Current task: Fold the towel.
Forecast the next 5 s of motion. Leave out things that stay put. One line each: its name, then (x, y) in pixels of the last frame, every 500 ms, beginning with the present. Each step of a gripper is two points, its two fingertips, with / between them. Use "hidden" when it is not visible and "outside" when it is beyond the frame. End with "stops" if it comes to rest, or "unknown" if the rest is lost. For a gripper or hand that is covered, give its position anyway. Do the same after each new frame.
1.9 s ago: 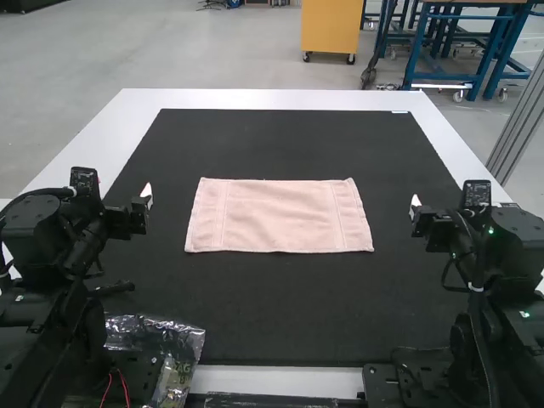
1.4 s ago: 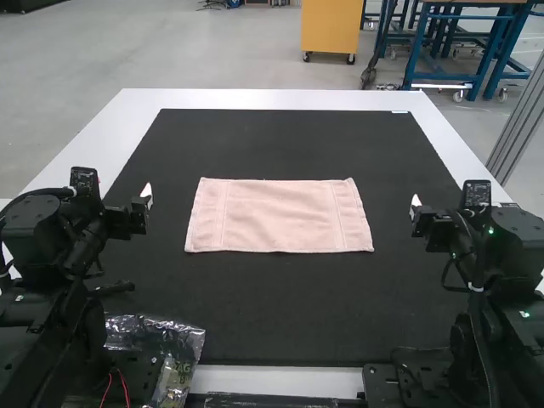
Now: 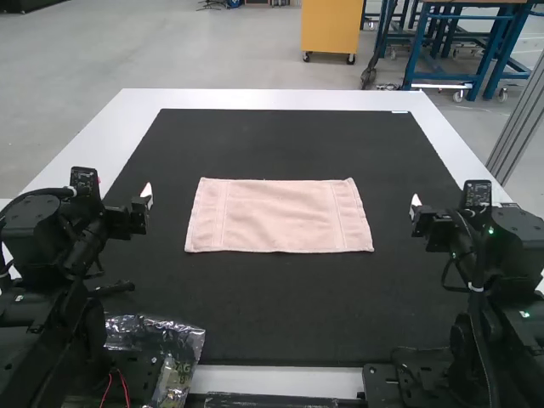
robot's left gripper: (99, 185)/(147, 188) (93, 172)/(143, 177) (68, 130)/(126, 136) (105, 123)/(148, 124) (143, 186)/(178, 187) (156, 194)/(188, 195) (164, 191)/(194, 193) (176, 193)/(205, 195) (179, 193)/(207, 196) (194, 196)/(197, 196) (193, 187)/(193, 187)
robot's right gripper: (417, 202)/(464, 199) (410, 193)/(458, 184) (443, 129)/(506, 113) (402, 156)/(442, 158) (400, 173)/(438, 174) (370, 189)/(404, 189) (355, 194)/(385, 193) (351, 196)/(380, 194) (349, 195)/(377, 193) (356, 194)/(358, 194) (361, 191)/(361, 191)

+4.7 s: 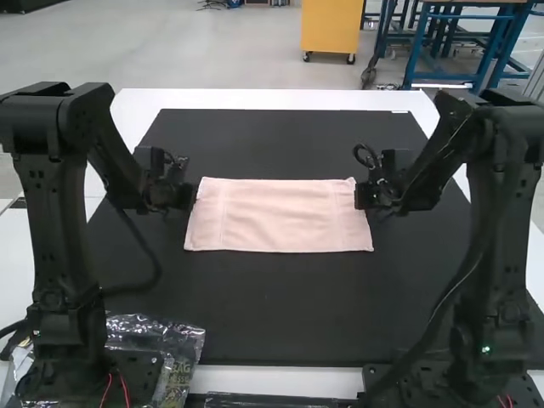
pink towel: (279, 215) (277, 212) (277, 218) (277, 221) (276, 229) (275, 231) (275, 231) (275, 231) (303, 229) (290, 225) (272, 225)
robot's left gripper: (197, 195)/(197, 195) (192, 183)/(192, 183) (189, 193)/(189, 193) (183, 192)/(183, 192) (179, 209)/(179, 209) (150, 212)/(183, 221) (136, 200)/(169, 203) (136, 200)/(169, 202) (136, 197)/(169, 199) (136, 195)/(169, 197) (135, 189)/(169, 192)
robot's right gripper: (358, 193)/(358, 193) (362, 182)/(362, 182) (369, 192)/(369, 192) (373, 199)/(373, 199) (374, 220)/(374, 220) (365, 237)/(394, 233) (351, 229)/(380, 225) (347, 233)/(370, 230) (382, 228)/(382, 228) (345, 203)/(345, 203) (284, 213)/(284, 213)

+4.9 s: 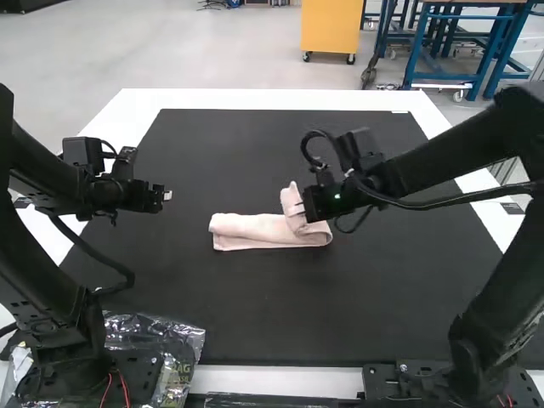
pink towel: (275, 225) (262, 226) stops
robot's left gripper: (135, 191)/(169, 193) (135, 186)/(168, 189) (135, 185)/(168, 188) (133, 179)/(167, 183) (133, 179)/(167, 182) (133, 179)/(167, 182) (134, 183)/(168, 185) stops
robot's right gripper: (293, 212)/(293, 212) (255, 217)/(255, 217) (238, 221)/(238, 221) (205, 207)/(226, 200) (251, 184)/(251, 184) (253, 209)/(253, 209) (238, 218)/(238, 218) (223, 221)/(223, 221) (235, 207)/(235, 207) (240, 228)/(240, 228) (242, 226)/(242, 226)

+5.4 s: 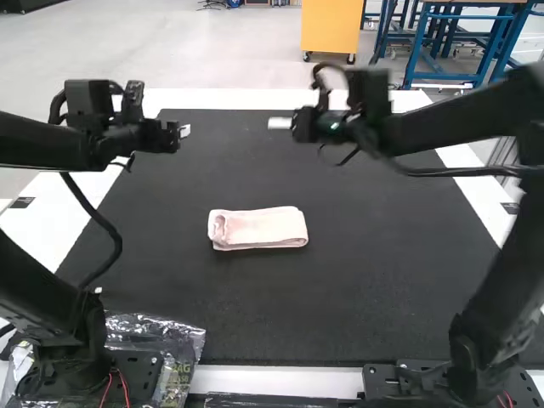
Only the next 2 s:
robot's left gripper: (152, 126)/(186, 128) (125, 59)/(169, 61) (40, 48)/(103, 55) (43, 76)/(106, 83) (86, 138)/(139, 141)
robot's right gripper: (272, 125)/(274, 125) (366, 23)/(398, 25) outside (470, 96)/(531, 95) (448, 154)/(502, 158)

